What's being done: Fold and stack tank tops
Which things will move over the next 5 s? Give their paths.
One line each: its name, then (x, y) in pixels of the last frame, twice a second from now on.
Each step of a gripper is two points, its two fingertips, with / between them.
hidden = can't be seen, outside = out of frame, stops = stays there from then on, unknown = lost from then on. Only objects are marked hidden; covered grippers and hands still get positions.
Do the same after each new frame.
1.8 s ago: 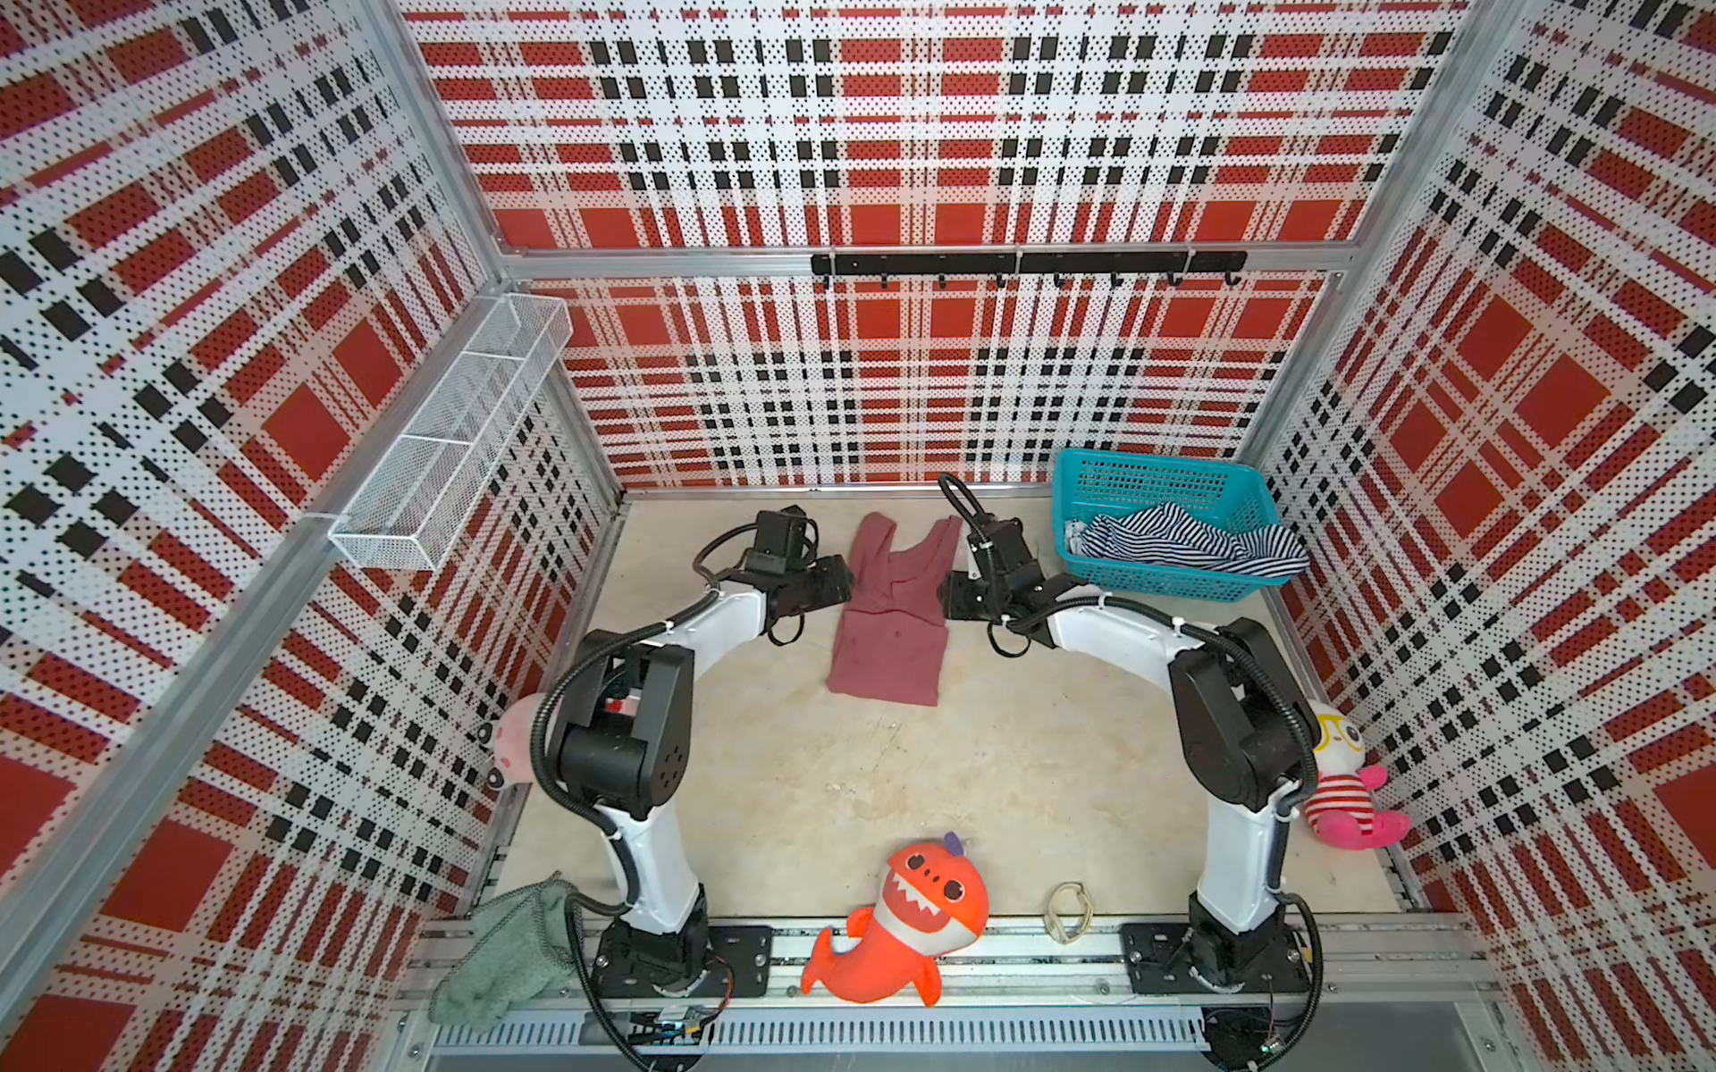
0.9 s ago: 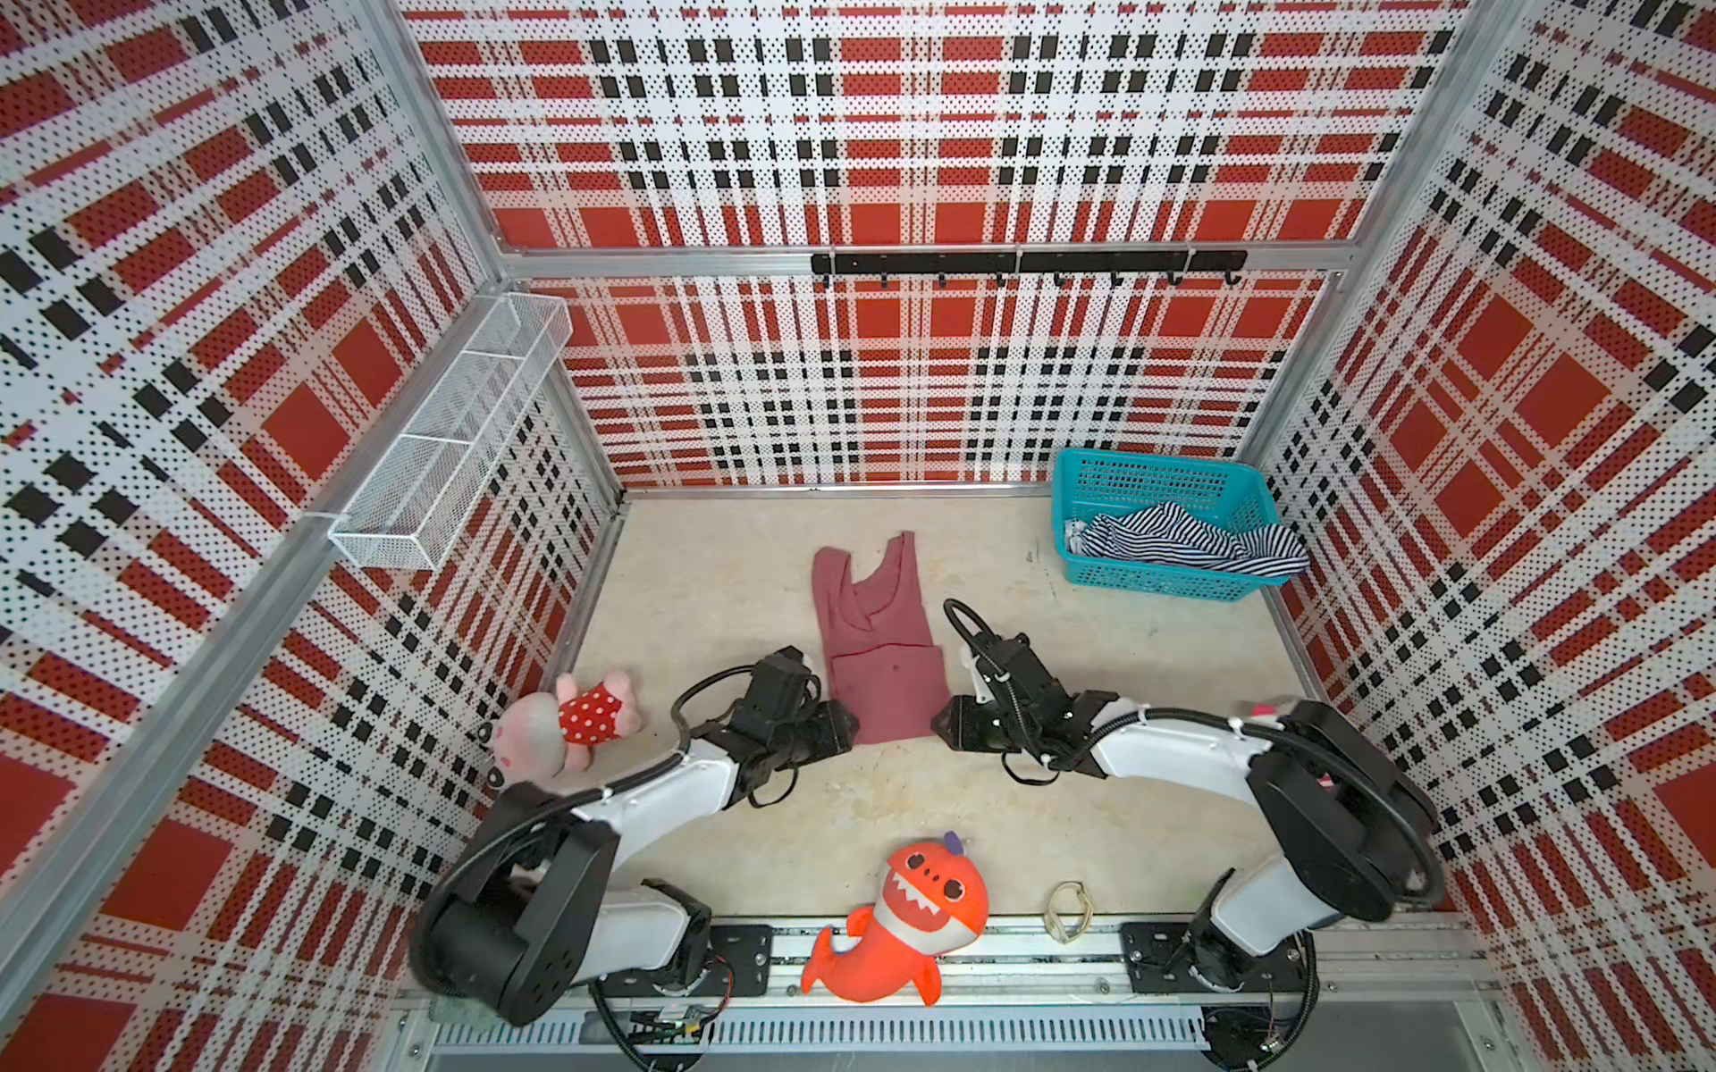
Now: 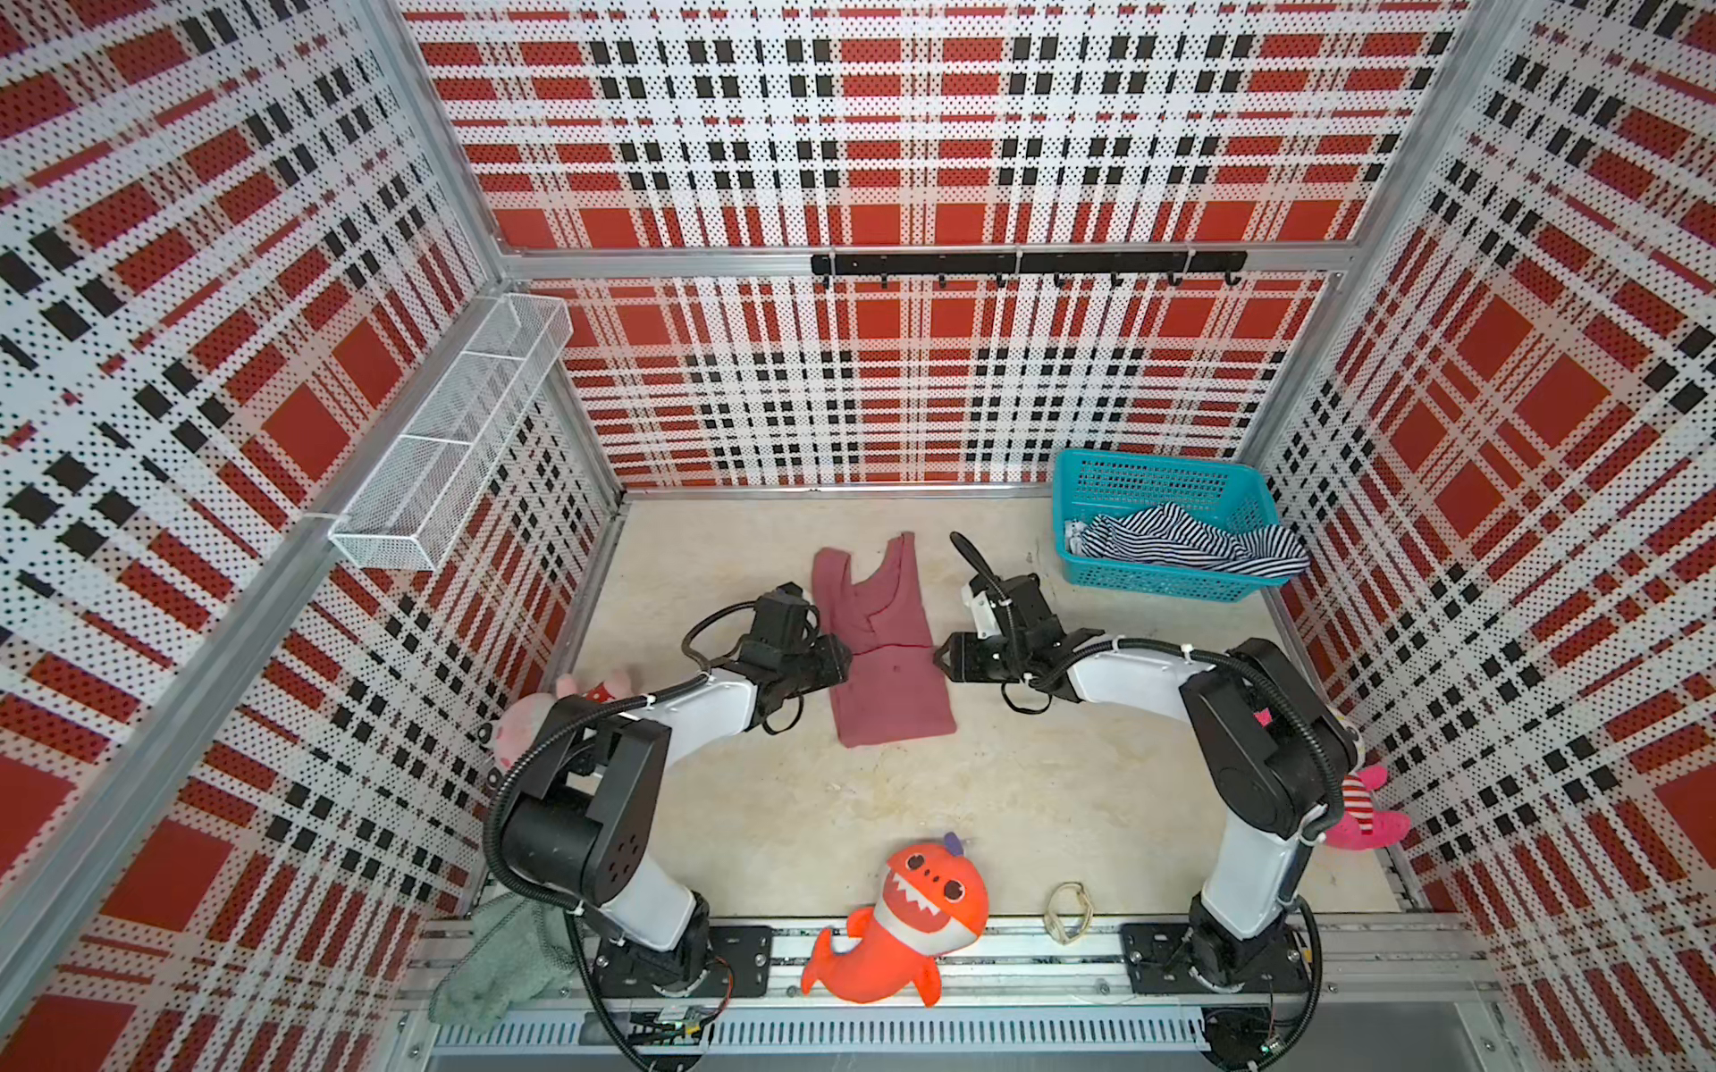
left gripper: (847, 651)/(845, 675) (851, 653)/(850, 674) (850, 659)/(853, 667) (839, 641)/(839, 651) (831, 649)/(831, 659) (848, 665)/(846, 679) (866, 667)/(861, 691) (863, 641)/(858, 667) (845, 726)/(839, 748) stops
right gripper: (944, 646)/(941, 667) (934, 646)/(933, 664) (930, 649)/(930, 659) (925, 630)/(928, 641) (914, 624)/(914, 635) (913, 661)/(914, 674) (925, 697)/(928, 718) (952, 697)/(952, 718) (952, 705)/(952, 726) (940, 712)/(942, 726) (938, 716)/(940, 726)

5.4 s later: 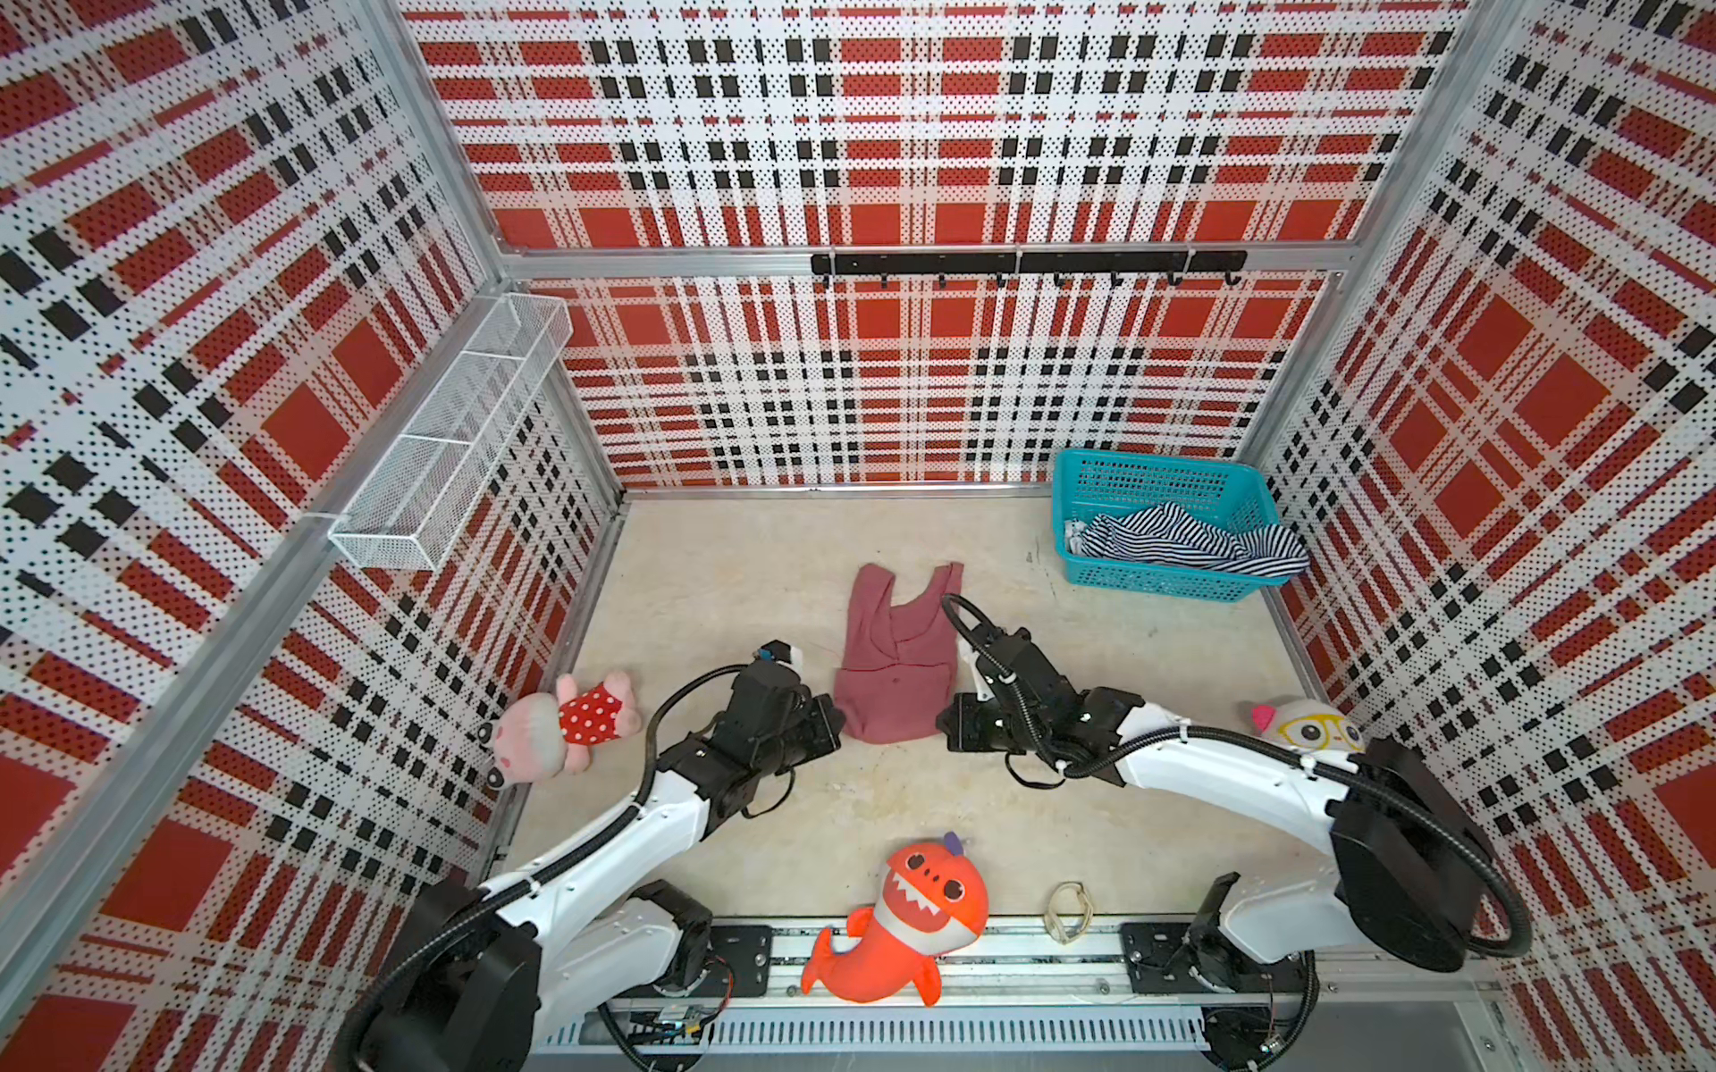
maroon tank top: (898, 662) (922, 670) (936, 675) (947, 685) (958, 695) (947, 673) (938, 651) stops
left gripper: (842, 716)/(842, 726) (850, 646)/(847, 670) (890, 740)/(882, 769) (910, 724)/(905, 747) (930, 708)/(927, 724) (928, 649)/(925, 662) (912, 608)/(909, 624) (866, 716)/(861, 740) (874, 721)/(866, 742) (879, 721)/(874, 736) (885, 721)/(882, 731)
right gripper: (941, 716)/(941, 726) (968, 681)/(968, 691) (981, 697)/(981, 708) (997, 721)/(997, 733) (1013, 746)/(1013, 759) (984, 729)/(984, 742) (979, 686)/(979, 705) (987, 729)/(987, 753) stops

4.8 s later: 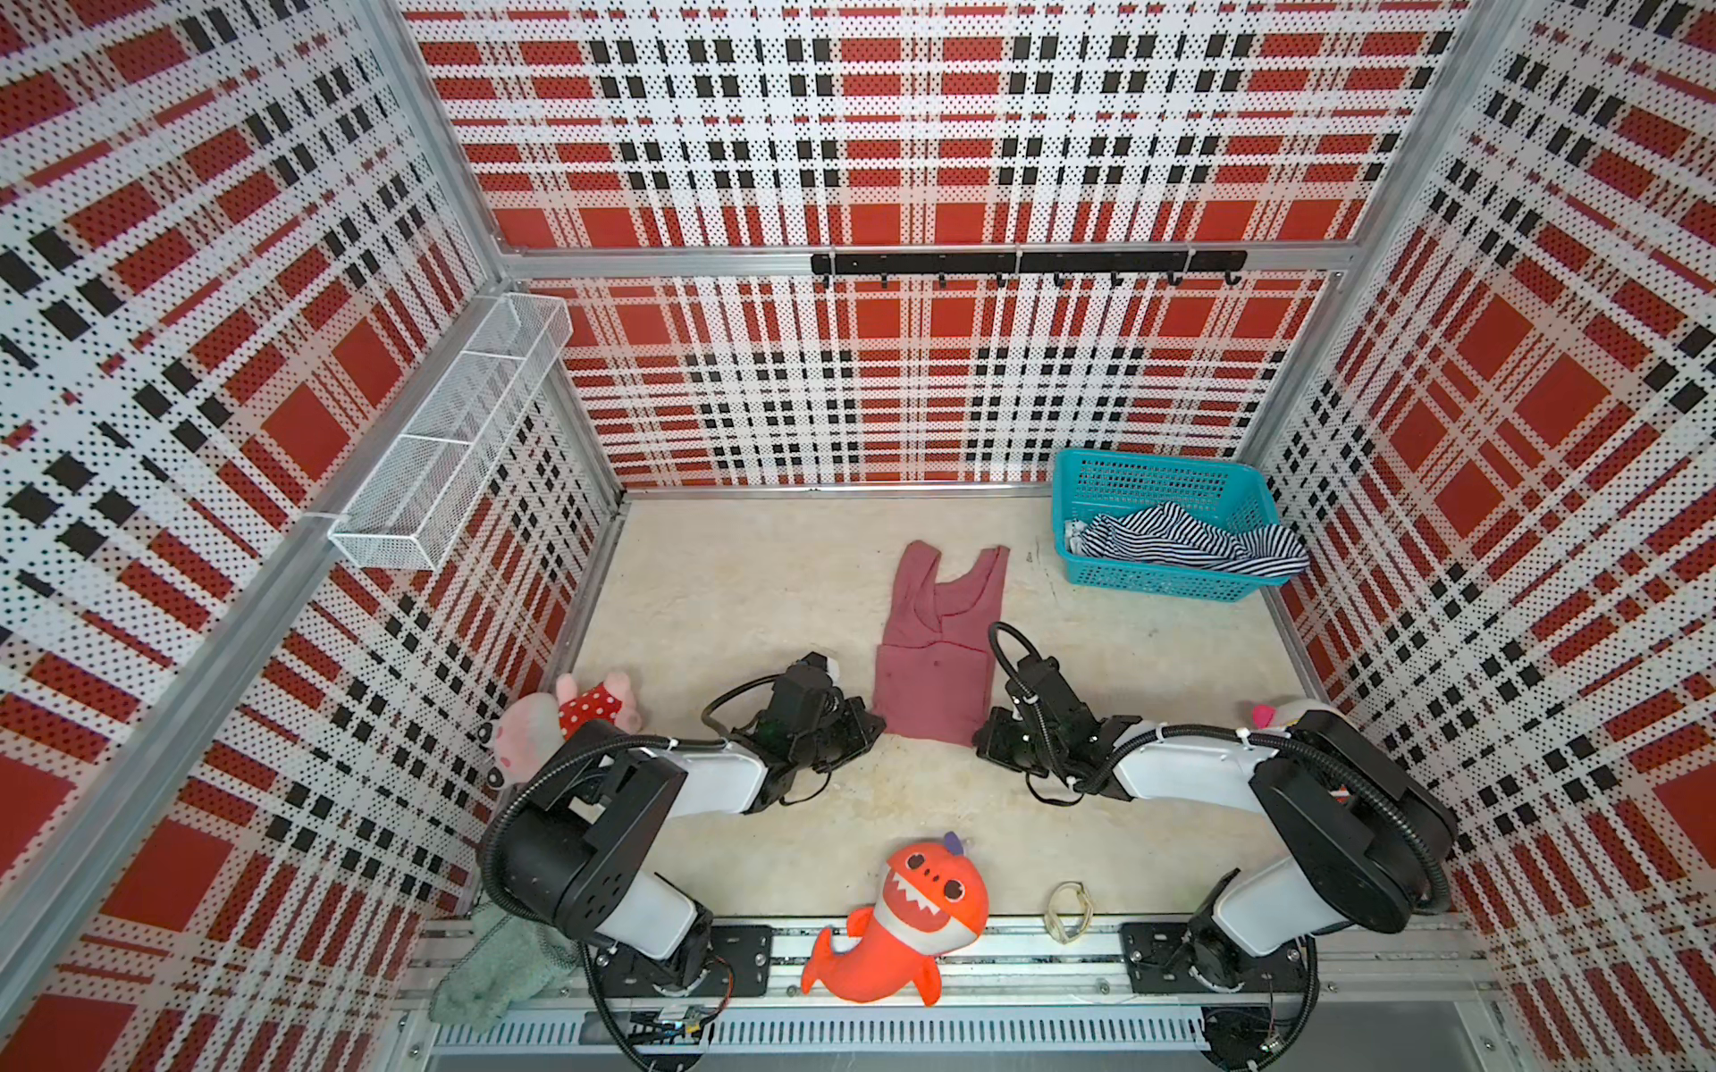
maroon tank top: (938, 651) (953, 663) (963, 645) (971, 637) (971, 632) (971, 632) (971, 632) (971, 632) (964, 629) (944, 618) (941, 613)
left gripper: (882, 721)/(879, 732) (892, 715)/(889, 723) (910, 629)/(910, 640) (921, 586)/(921, 596) (926, 579)/(920, 600) (927, 602)/(921, 629) (930, 606)/(926, 628) (931, 595)/(929, 610) (920, 583)/(919, 597) (894, 569)/(892, 590) (915, 585)/(913, 607)
right gripper: (976, 737)/(976, 748) (1002, 735)/(1002, 746) (1022, 668)/(1022, 679) (1026, 605)/(1026, 615) (1018, 598)/(1018, 617) (1018, 621)/(1018, 645) (1015, 616)/(1015, 636) (1014, 597)/(1014, 612) (1017, 583)/(1017, 597) (1002, 583)/(1002, 604) (1041, 590)/(1040, 622)

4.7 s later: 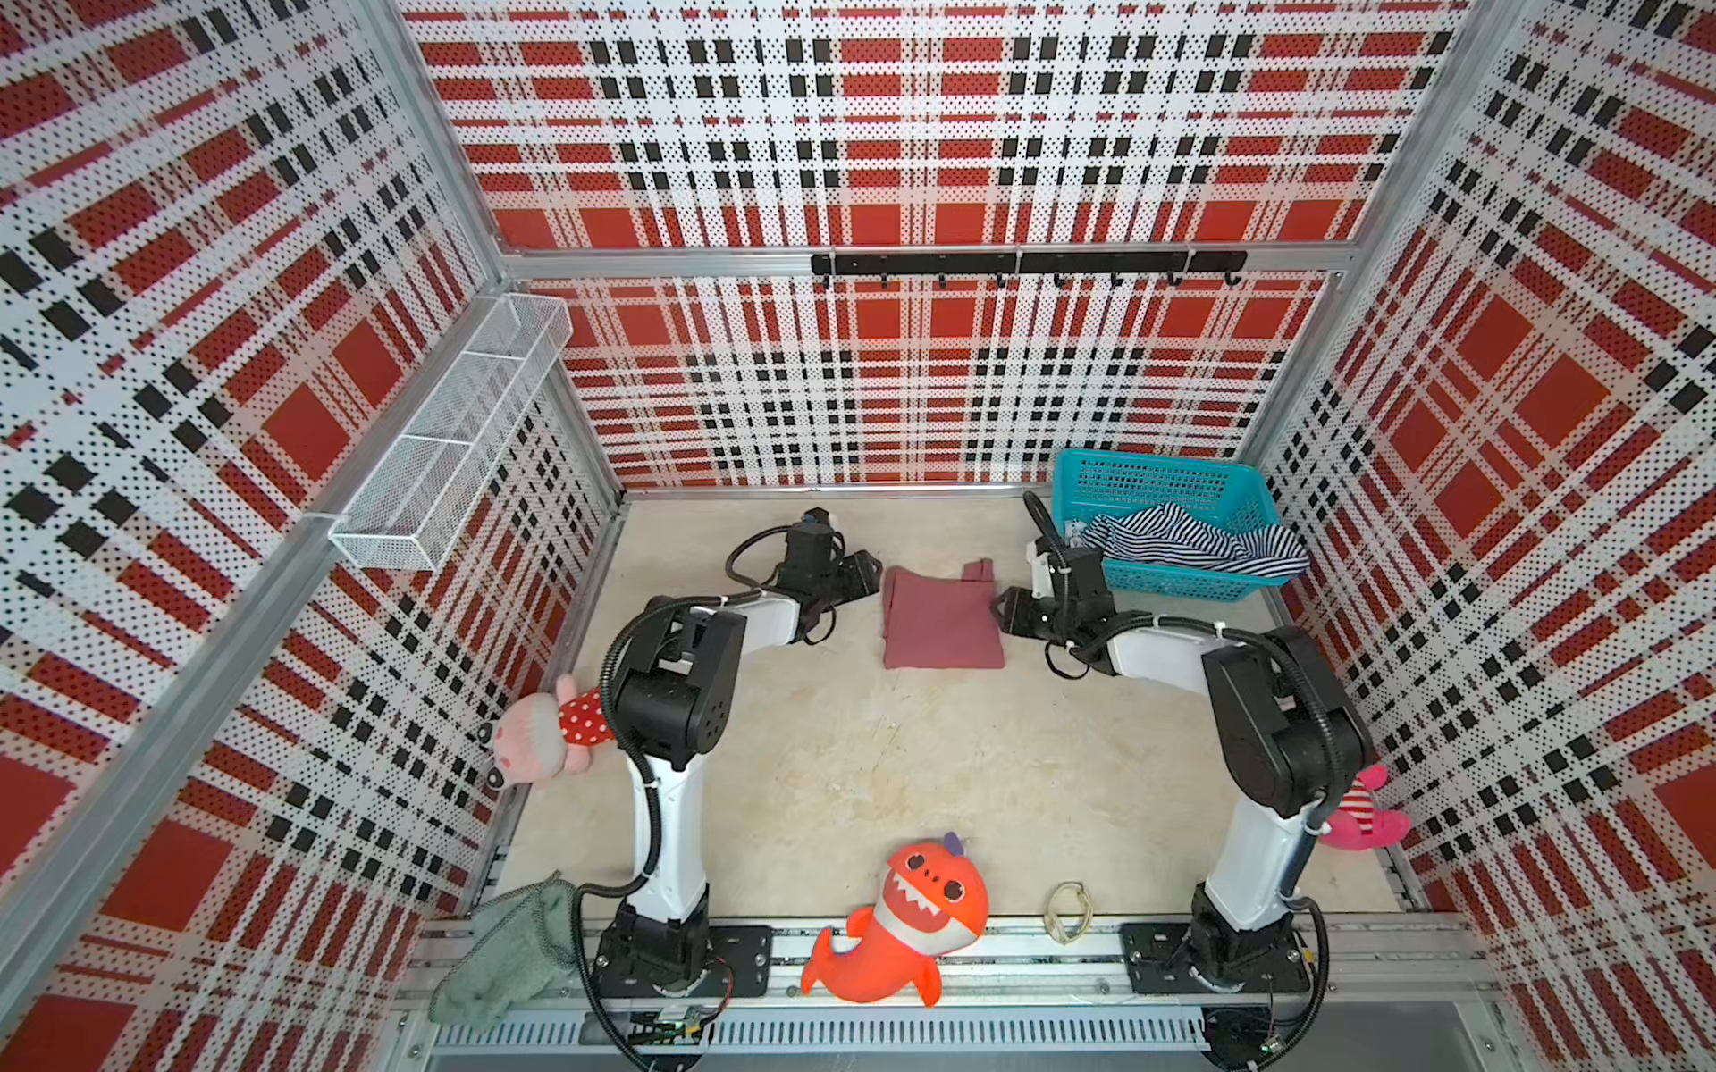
maroon tank top: (941, 616) (941, 611) (896, 573) (779, 539) (715, 549) (690, 566) stops
navy and white striped tank top: (1185, 541) (1185, 541) (1185, 541) (1185, 541) (1185, 541) (1185, 541) (1185, 541) (1185, 541) (1184, 537) (1209, 475) (1067, 546)
left gripper: (879, 563)/(877, 590) (932, 596)/(932, 615) (914, 576)/(914, 590) (806, 531)/(806, 546) (749, 538)/(749, 556) (726, 547)/(724, 573) (761, 552)/(760, 592) (803, 567)/(808, 614) (812, 580)/(820, 629) (809, 577)/(815, 632) (814, 598)/(815, 647)
right gripper: (998, 598)/(998, 622) (1063, 587)/(1061, 622) (1108, 580)/(1105, 622) (1147, 592)/(1142, 635) (1157, 576)/(1150, 623) (1160, 531)/(1152, 578) (1165, 490)/(1157, 531) (1164, 501)/(1157, 533) (1166, 514)/(1162, 533) (1194, 429)/(1191, 442) (1070, 499)/(1069, 512)

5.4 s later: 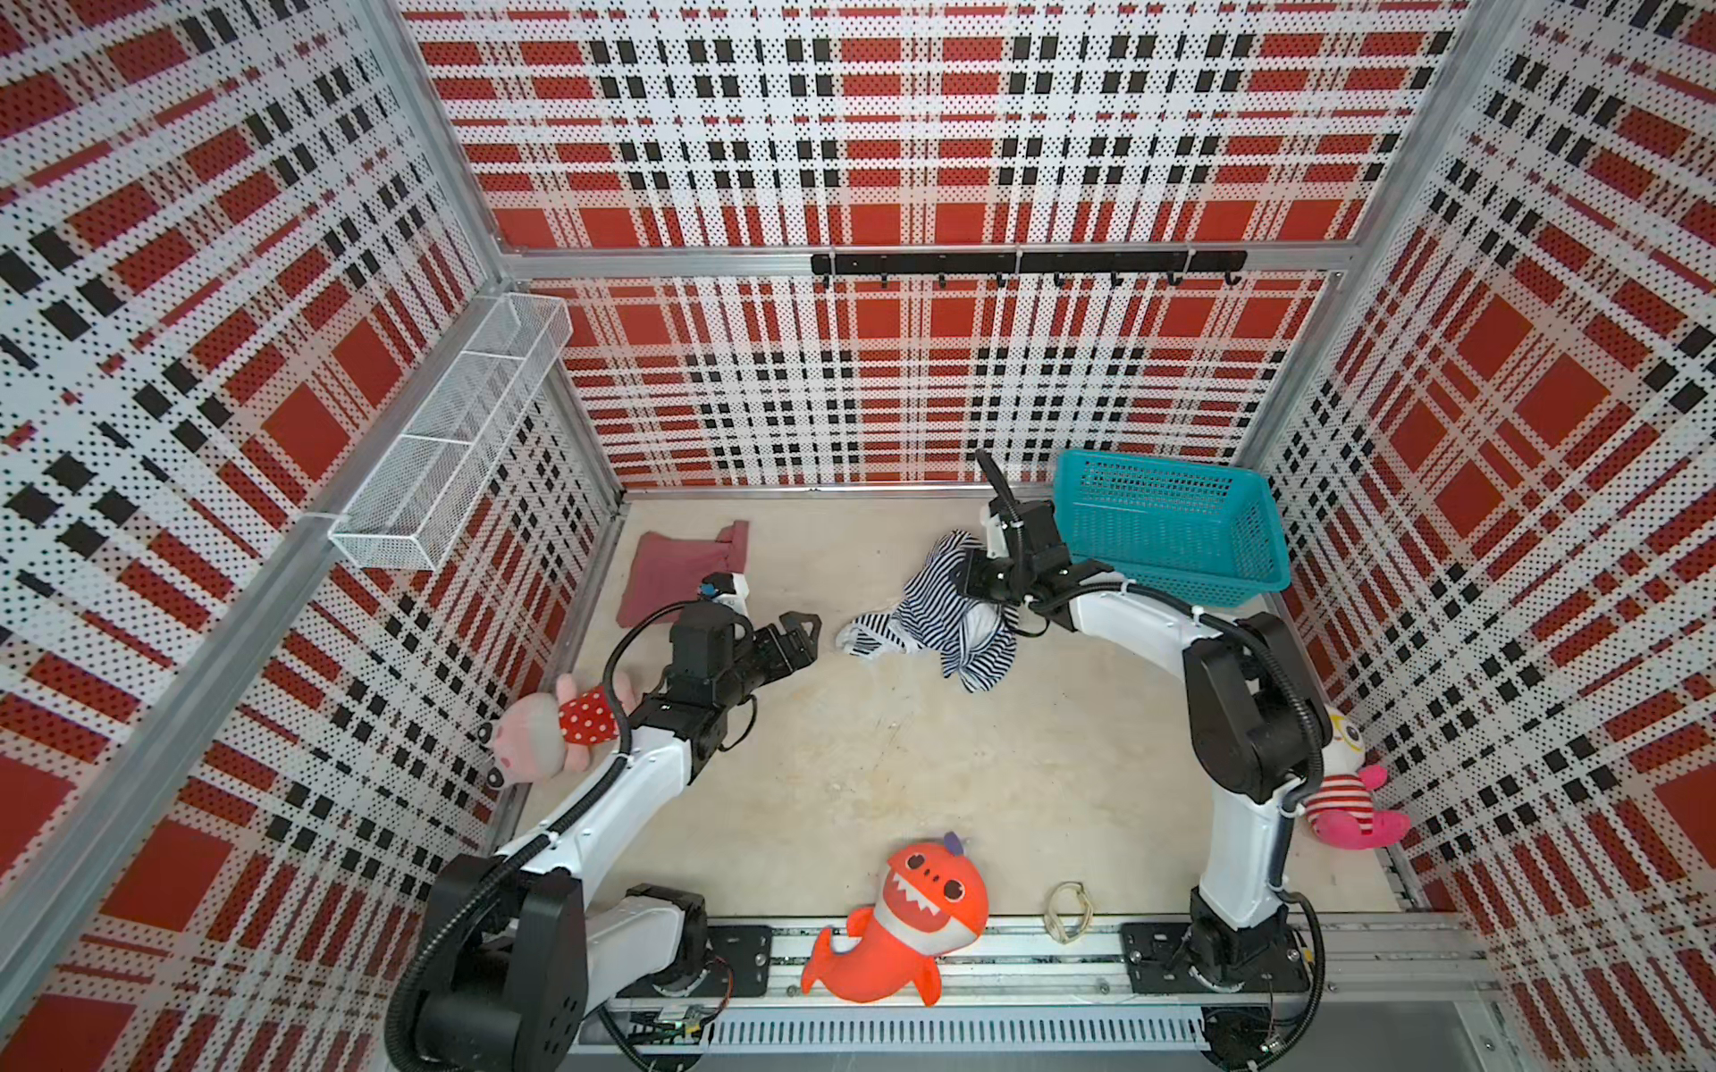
left gripper: (818, 616)/(815, 659) (901, 654)/(893, 691) (963, 662)/(952, 694) (957, 659)/(947, 688) (954, 658)/(943, 688) (943, 655)/(932, 684) (930, 639)/(919, 667) (939, 644)/(931, 665) (949, 648)/(942, 663) (916, 589)/(913, 600) (830, 489)/(830, 500)
right gripper: (963, 568)/(963, 582) (992, 587)/(992, 627) (1081, 649)/(1078, 691) (1082, 647)/(1079, 690) (1080, 657)/(1079, 698) (1039, 676)/(1040, 711) (988, 686)/(993, 714) (996, 687)/(999, 709) (1004, 688)/(1005, 703) (1025, 664)/(1025, 675) (1073, 610)/(1071, 622)

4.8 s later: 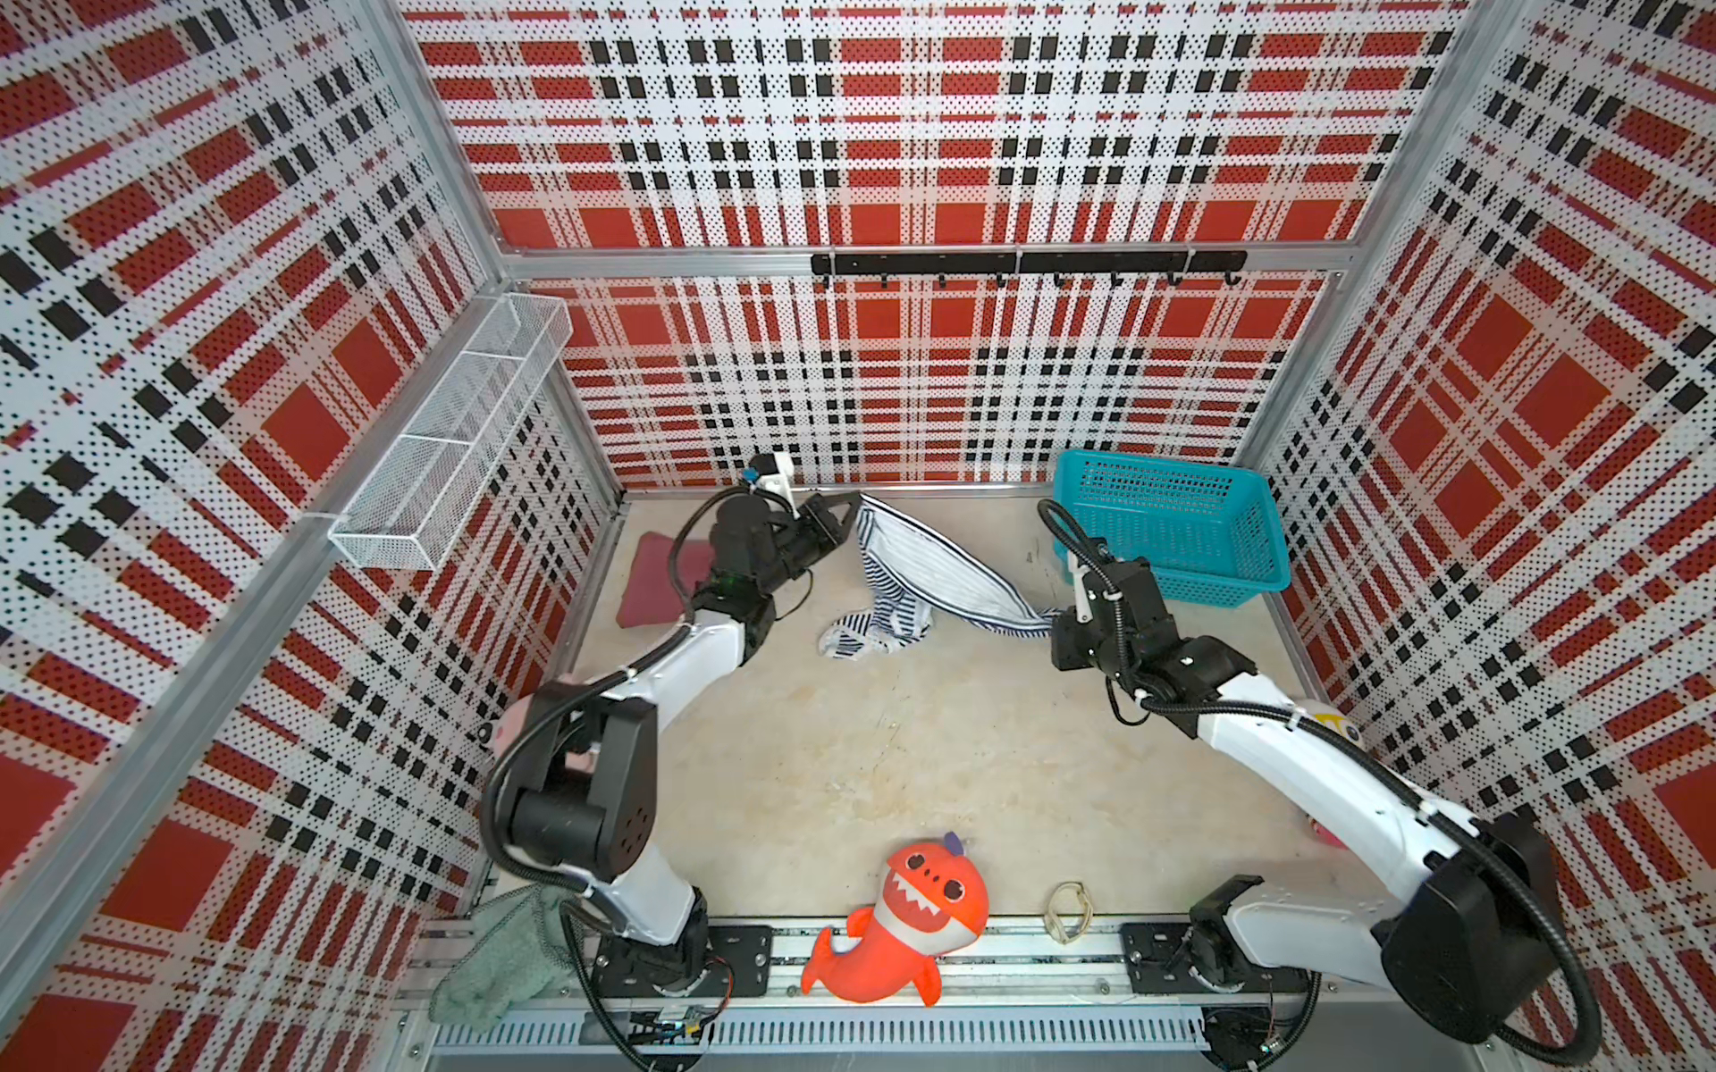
navy and white striped tank top: (925, 582) (933, 611) (901, 539) (941, 466) (930, 565) (905, 618) (896, 659) (885, 649) stops
left gripper: (858, 496)/(858, 507) (788, 480)/(788, 490) (804, 359)/(804, 373) (775, 381)/(775, 394) (745, 498)/(745, 509) (692, 466)/(691, 480) (700, 480)/(697, 493) (780, 469)/(780, 485) (807, 517)/(810, 541) (831, 579)/(831, 603) (859, 534)/(859, 550)
right gripper: (1051, 627)/(1051, 638) (1105, 584)/(1102, 598) (1059, 458)/(1059, 472) (1091, 413)/(1091, 426) (1102, 533)/(1102, 547) (1150, 553)/(1150, 567) (1102, 547)/(1102, 557) (1017, 515)/(1017, 528) (987, 562)/(990, 589) (989, 638)/(992, 667) (957, 693)/(959, 710)

